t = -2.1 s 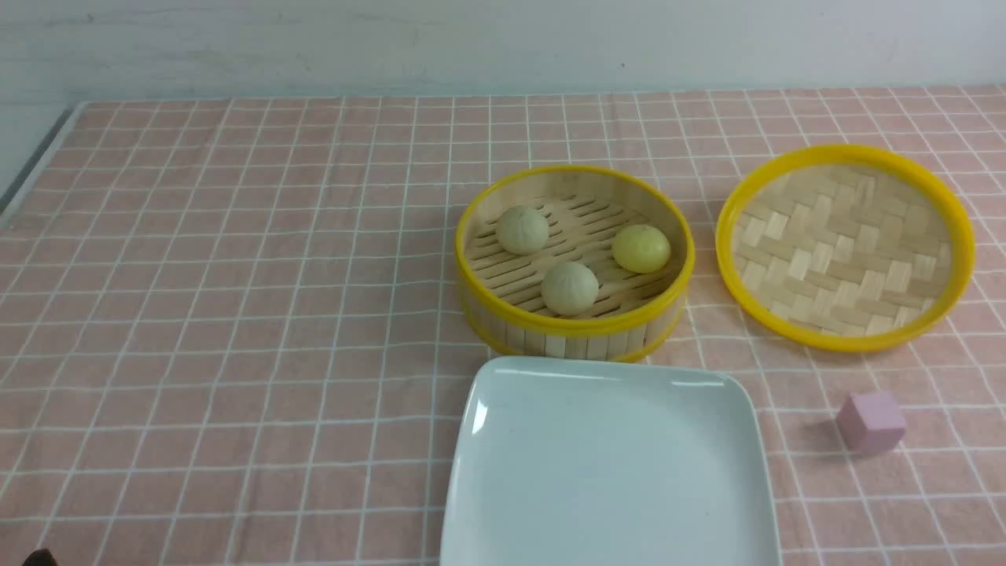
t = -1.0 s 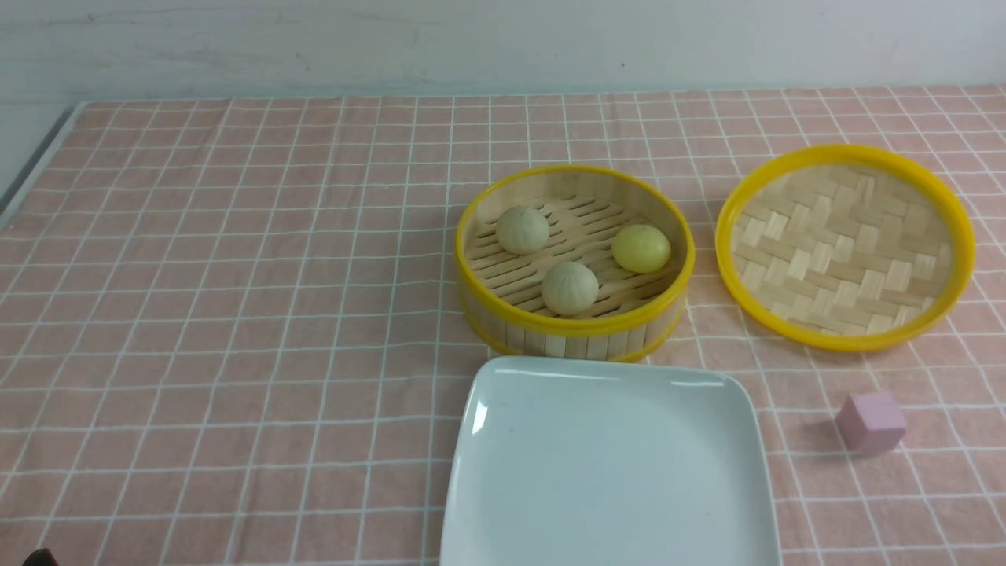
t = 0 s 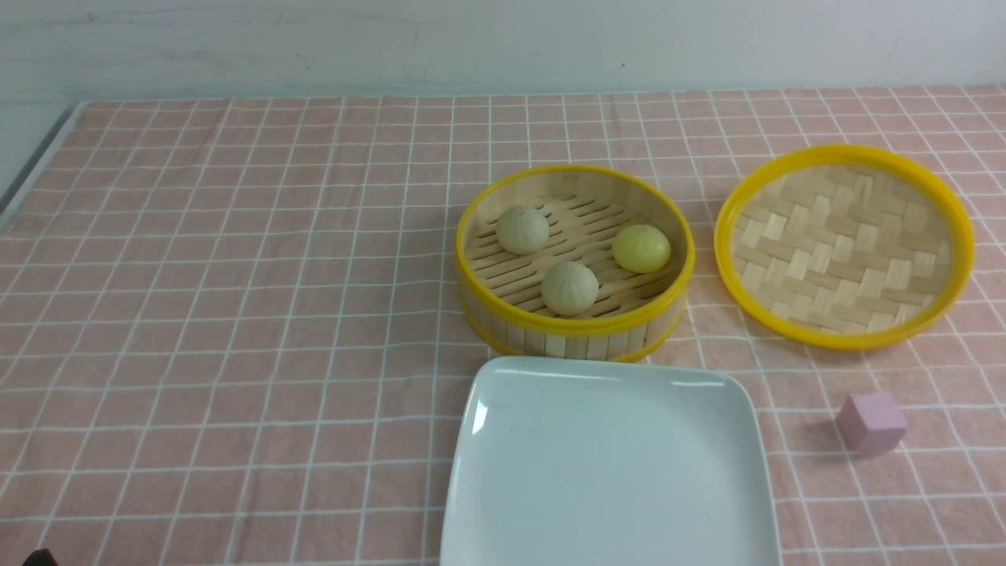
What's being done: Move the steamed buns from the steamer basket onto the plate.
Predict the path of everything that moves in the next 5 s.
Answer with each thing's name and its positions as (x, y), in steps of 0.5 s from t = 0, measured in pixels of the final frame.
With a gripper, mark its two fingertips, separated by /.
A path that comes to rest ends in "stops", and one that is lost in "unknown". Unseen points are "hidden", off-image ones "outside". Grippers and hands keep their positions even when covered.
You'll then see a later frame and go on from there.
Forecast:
robot's left gripper: outside outside outside outside outside/(24, 540) outside/(13, 507) outside outside (127, 245)/(183, 260) (177, 229)/(249, 250) (185, 219)/(251, 230)
robot's right gripper: outside outside outside outside outside outside outside outside (907, 136)/(929, 115) (797, 135)/(814, 114) (658, 201)/(676, 177)

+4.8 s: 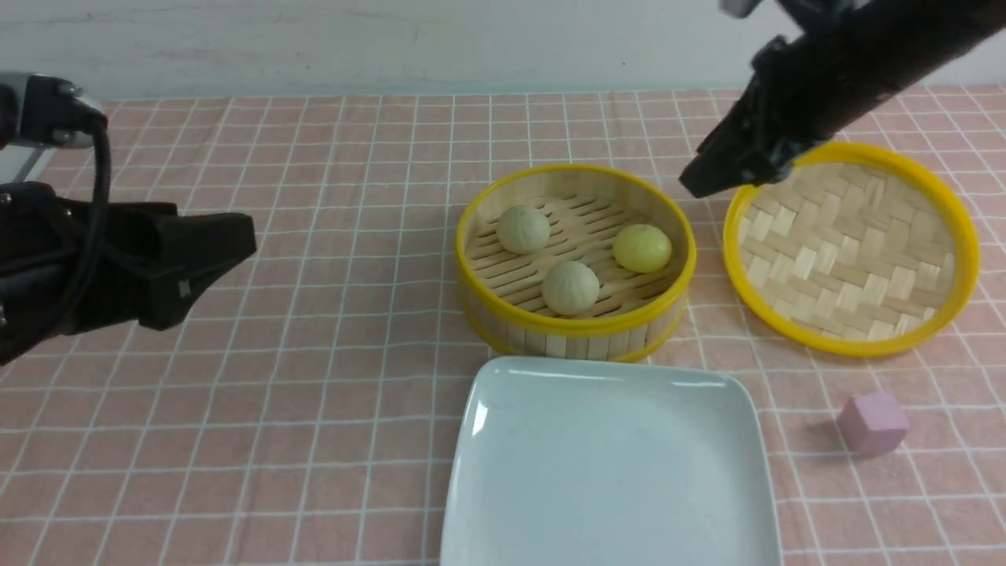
yellow bun: (641, 248) (641, 248) (639, 239) (644, 170) (711, 86) (707, 365) (689, 425) stops
robot's left gripper: (182, 216)/(249, 230) (194, 224)/(258, 236) (202, 235)/(266, 251) (205, 237)/(268, 253) (208, 240)/(271, 256) (214, 243)/(275, 260) stops
robot's right gripper: (688, 187)/(704, 162) (641, 237)/(657, 216) (636, 253)/(648, 238) (639, 97)/(640, 96) (724, 0)/outside (714, 425)/(714, 424) (681, 416)/(682, 415) (679, 423)/(690, 405) (663, 271)/(698, 228) (589, 250)/(619, 222) (555, 304)/(582, 281)

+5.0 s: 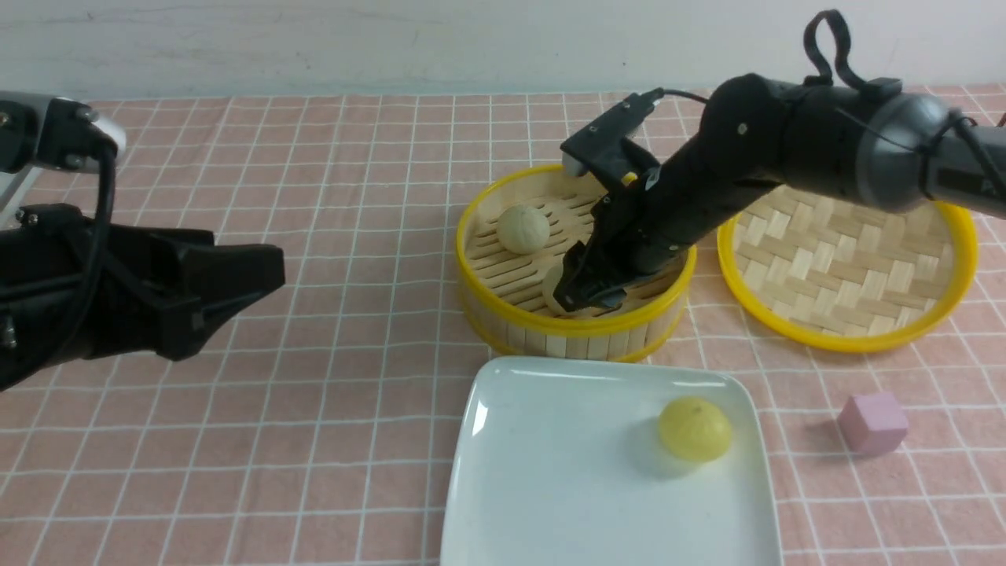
white bun: (569, 288) (565, 282) (579, 202) (609, 312) (628, 402) (604, 418) (607, 435) stops
robot's left gripper: (218, 246)/(279, 263) (218, 246)/(279, 263) (218, 246)/(279, 263) (217, 246)/(278, 263) (215, 244)/(276, 261) (217, 246)/(278, 262) (227, 254)/(286, 272) (251, 263)/(305, 279) (265, 134)/(312, 130) (281, 83)/(320, 71) (172, 243)/(227, 285)
robot's right gripper: (555, 304)/(582, 281) (563, 278)/(564, 278) (588, 181)/(589, 180) (665, 210)/(666, 209) (627, 408)/(627, 407) (605, 409)/(606, 408) (588, 385)/(623, 335) (700, 175)/(738, 118) (790, 233)/(819, 175) stops

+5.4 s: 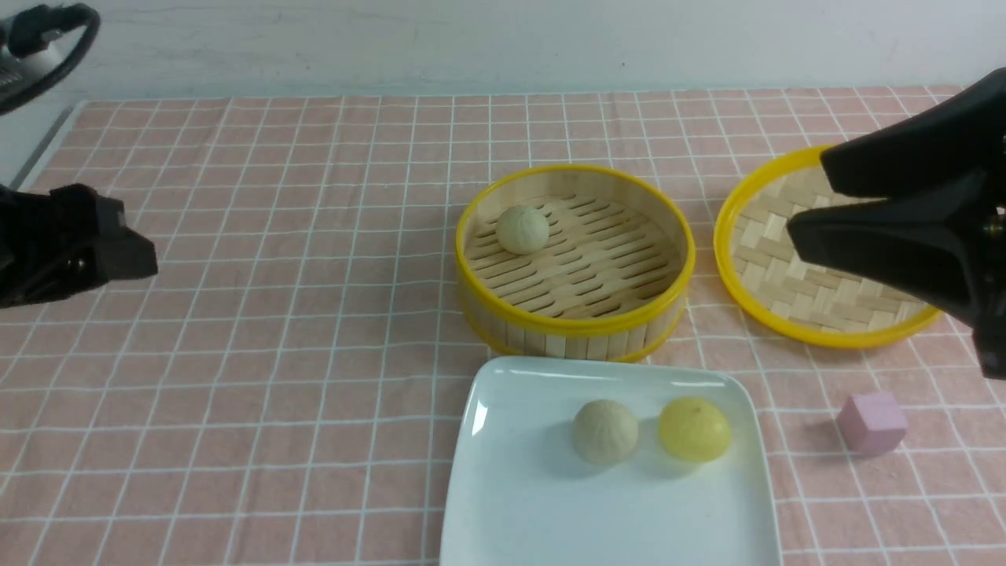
robot's left gripper: (75, 272)/(153, 253) (160, 187)/(217, 147) (205, 42)/(259, 17) (289, 109)/(350, 140) (267, 85)/(333, 90) (400, 106)/(452, 115) (497, 191)/(536, 206) (487, 183)/(524, 204) (516, 188)/(554, 203) (528, 137)/(572, 137) (438, 105)/(480, 92)
robot's right gripper: (794, 236)/(823, 177) (795, 236)/(824, 177) (795, 236)/(824, 177) (795, 231)/(825, 173) (795, 223)/(825, 165) (795, 224)/(825, 166) (796, 255)/(823, 195) (799, 292)/(822, 233) stops

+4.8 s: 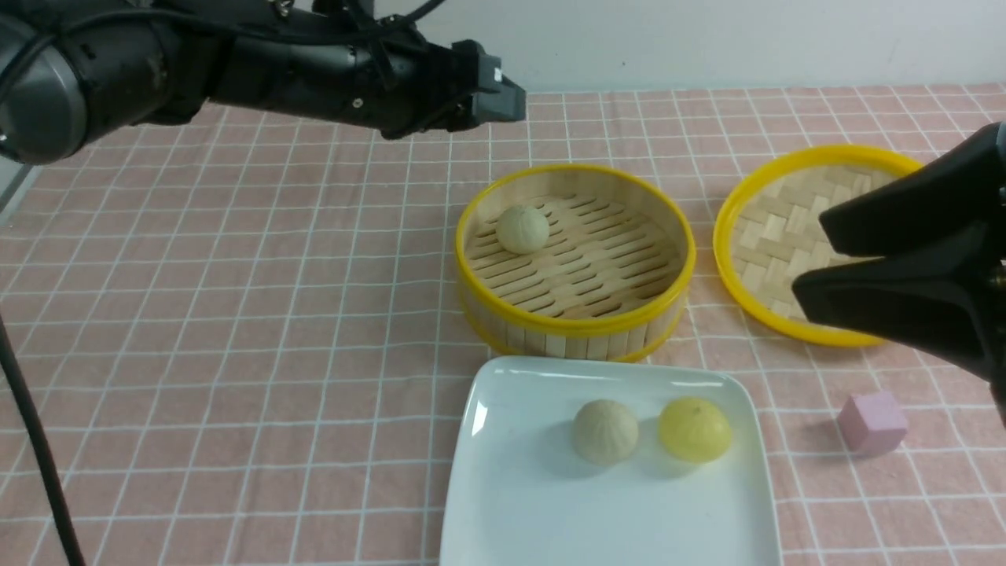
white bun: (522, 230) (522, 230) (522, 230) (522, 230) (522, 230) (522, 230) (520, 228) (512, 216) (503, 202) (512, 236) (517, 285)
robot's left gripper: (483, 111)/(529, 104) (431, 190)/(470, 185) (444, 196)/(480, 185) (417, 26)/(461, 15) (485, 171)/(519, 174) (514, 197)/(548, 213) (515, 214)/(549, 231) (526, 219)/(538, 224) (499, 139)/(502, 141) (504, 21)/(508, 21) (502, 281)/(506, 283)
robot's right gripper: (800, 296)/(823, 237) (801, 297)/(824, 238) (800, 301)/(823, 242) (800, 303)/(822, 245) (801, 307)/(823, 248) (804, 324)/(824, 264) (805, 324)/(825, 264) (805, 324)/(825, 264) (804, 324)/(824, 264) (803, 327)/(823, 269) (809, 359)/(827, 300)

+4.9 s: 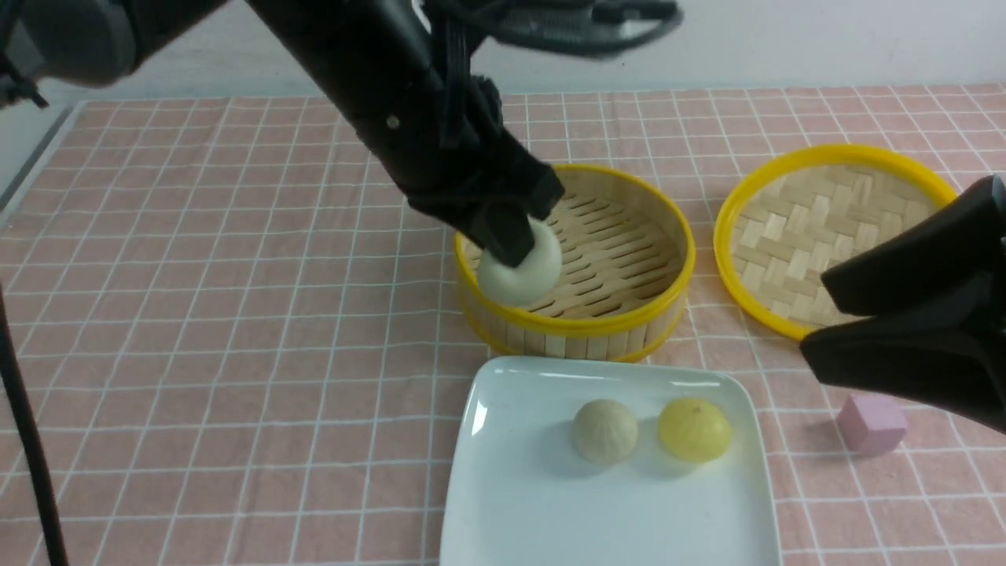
white bun: (519, 263) (508, 376) (512, 418) (518, 406) (512, 456) (511, 469) stops
robot's left gripper: (518, 247)/(522, 249) (510, 368)/(513, 370) (514, 413)/(517, 414) (523, 400)/(527, 402) (497, 397)/(543, 421) (480, 208)/(545, 235) outside outside outside outside outside
robot's right gripper: (809, 355)/(826, 296) (811, 364)/(827, 305) (812, 367)/(828, 307) (812, 368)/(829, 308) (813, 368)/(829, 308) (810, 356)/(828, 297) (908, 100)/(958, 39) outside outside outside outside

